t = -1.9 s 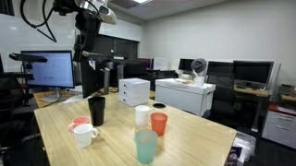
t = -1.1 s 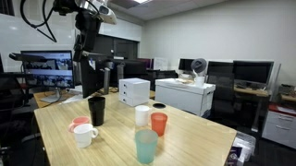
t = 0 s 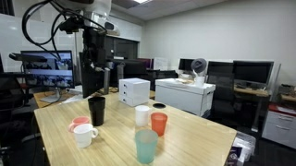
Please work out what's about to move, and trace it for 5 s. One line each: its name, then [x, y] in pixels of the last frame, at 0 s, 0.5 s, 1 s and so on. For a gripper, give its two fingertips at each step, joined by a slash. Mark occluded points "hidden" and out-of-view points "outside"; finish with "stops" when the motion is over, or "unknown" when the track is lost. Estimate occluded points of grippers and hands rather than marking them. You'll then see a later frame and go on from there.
white mug: [84, 136] [84, 136] [84, 136] [84, 136] [84, 136] [84, 136] [85, 137] [85, 137] [94, 119] [115, 99] [134, 94]
gripper: [96, 77]/[87, 75] [98, 90]/[90, 86] [87, 116]/[83, 108] [79, 131]/[80, 120] [77, 139]/[81, 127] [80, 145]/[83, 134] [82, 146]/[83, 141] [84, 139]/[84, 138] [91, 120]/[91, 119] [116, 96]/[116, 96] [137, 92]/[136, 92]

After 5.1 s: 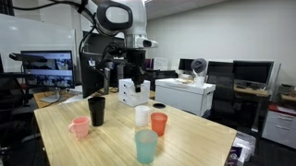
white mug: [136, 94] [143, 96] [144, 100] [142, 104] [143, 107] [143, 108] stops
gripper: [139, 92]/[138, 92] [146, 97]/[146, 97] [148, 102]/[147, 102] [145, 107]/[144, 106] [145, 109]/[145, 108] [146, 111]/[145, 110] [149, 112]/[142, 108] [151, 105]/[140, 98] [140, 95]/[128, 89] [116, 99]/[103, 92] [100, 103]/[85, 95]

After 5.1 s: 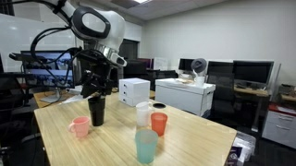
pink mug: [80, 127] [80, 127] [80, 127] [80, 127] [80, 127] [80, 127] [80, 127] [85, 126] [103, 121] [124, 114] [146, 107]
gripper: [98, 104]/[84, 96] [92, 109]/[76, 101] [86, 118]/[69, 109] [85, 125]/[67, 117] [86, 128]/[69, 120] [92, 125]/[76, 119] [91, 126]/[84, 123] [91, 125]/[90, 125] [98, 115]/[97, 115] [130, 100]/[129, 100] [152, 104]/[151, 104]

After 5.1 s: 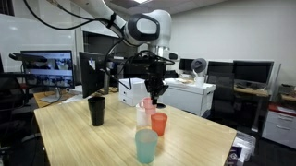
pink mug: [149, 106] [159, 108] [158, 111] [157, 112] [157, 113] [155, 113] [155, 113] [155, 113] [156, 113] [156, 104] [154, 97]
red plastic cup: [159, 124] [159, 124] [159, 122] [158, 121] [157, 120] [156, 119] [155, 119] [155, 120] [155, 120] [156, 111] [154, 105]
gripper: [154, 105]/[154, 104] [166, 107]/[166, 106] [162, 113]/[161, 113] [166, 115]/[158, 109] [167, 117]/[155, 109] [165, 124]/[154, 115] [167, 121]/[157, 113] [162, 123]/[157, 119] [160, 121]/[159, 120] [160, 112]/[159, 111] [160, 103]/[158, 102]

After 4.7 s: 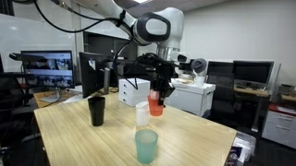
pink mug: [156, 98] [152, 96] [145, 99] [142, 103] [143, 106] [143, 112] [144, 120] [145, 134] stops
red plastic cup: [156, 105] [152, 104] [145, 108] [142, 113] [143, 117] [144, 123] [144, 132] [145, 144] stops
gripper: [160, 105]/[159, 104] [156, 104]/[155, 102] [147, 110]/[146, 108] [143, 115]/[143, 113] [144, 118]/[143, 116] [143, 125]/[142, 122] [146, 131]/[146, 128] [146, 137]/[145, 130] [145, 147]/[142, 131] [142, 157]/[140, 137] [142, 160]/[142, 147]

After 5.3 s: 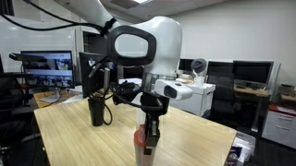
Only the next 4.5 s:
pink mug: [146, 137] [147, 118] [141, 98] [126, 82] [112, 77] [104, 74] [98, 75] [93, 79] [95, 82] [96, 89]
red plastic cup: [145, 148] [147, 127] [140, 106] [125, 89] [112, 84] [104, 81] [98, 83] [93, 87] [94, 89] [96, 96]
teal plastic cup: [145, 154] [147, 132] [140, 110] [125, 93] [112, 87] [104, 85] [98, 87] [93, 91] [94, 93] [96, 100]
gripper: [147, 155]/[147, 149] [149, 131]/[148, 129] [144, 105]/[143, 104] [130, 89]/[129, 88] [116, 84]/[115, 84] [110, 79]/[108, 79] [103, 82]/[101, 81] [99, 87]/[97, 86] [101, 89]/[99, 89] [104, 92]/[100, 91]

